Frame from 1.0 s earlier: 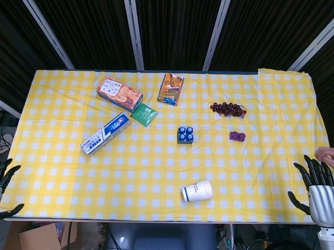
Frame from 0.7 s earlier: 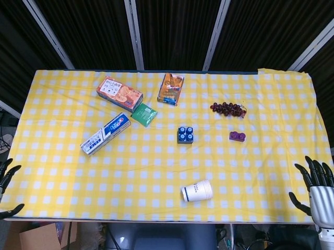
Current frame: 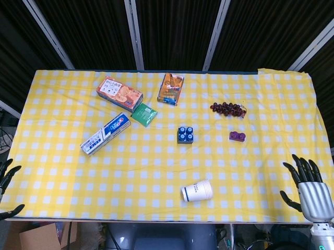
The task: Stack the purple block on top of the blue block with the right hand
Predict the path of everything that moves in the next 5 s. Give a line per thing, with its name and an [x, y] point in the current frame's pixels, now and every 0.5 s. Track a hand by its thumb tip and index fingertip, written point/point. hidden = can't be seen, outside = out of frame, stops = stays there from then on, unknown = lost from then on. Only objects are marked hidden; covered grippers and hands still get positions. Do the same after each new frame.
purple block: [237, 136] [237, 136] [237, 136] [237, 136] [237, 136] [237, 136] [237, 136] [237, 137] [237, 137] [234, 138] [225, 139]
left robot hand: [24, 205]/[20, 167] [22, 203]/[18, 165] [20, 202]/[15, 164] [20, 200]/[16, 164] [21, 200]/[16, 164] [22, 199]/[18, 164] [22, 199]/[19, 163] [22, 199]/[19, 163] [23, 199]/[20, 163] [24, 199]/[21, 163] [26, 198]/[22, 162]
right robot hand: [281, 191]/[283, 163] [254, 165]/[250, 141] [247, 146]/[244, 128] [241, 144]/[238, 128] [239, 143]/[237, 129] [238, 143]/[237, 131] [237, 141]/[236, 131] [237, 141]/[237, 132] [237, 141]/[236, 132] [234, 142]/[233, 133] [226, 143]/[223, 134]

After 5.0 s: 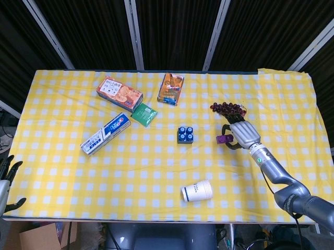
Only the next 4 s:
purple block: [225, 139] [207, 139] [191, 139] [187, 137] [187, 136] [187, 137] [188, 139] stops
right robot hand: [226, 143]/[223, 134] [208, 143]/[205, 135] [192, 143]/[189, 134] [188, 141]/[185, 133] [188, 140]/[185, 132] [188, 140]/[185, 133] [190, 142]/[186, 134] [190, 143]/[182, 131] [190, 144]/[178, 128]

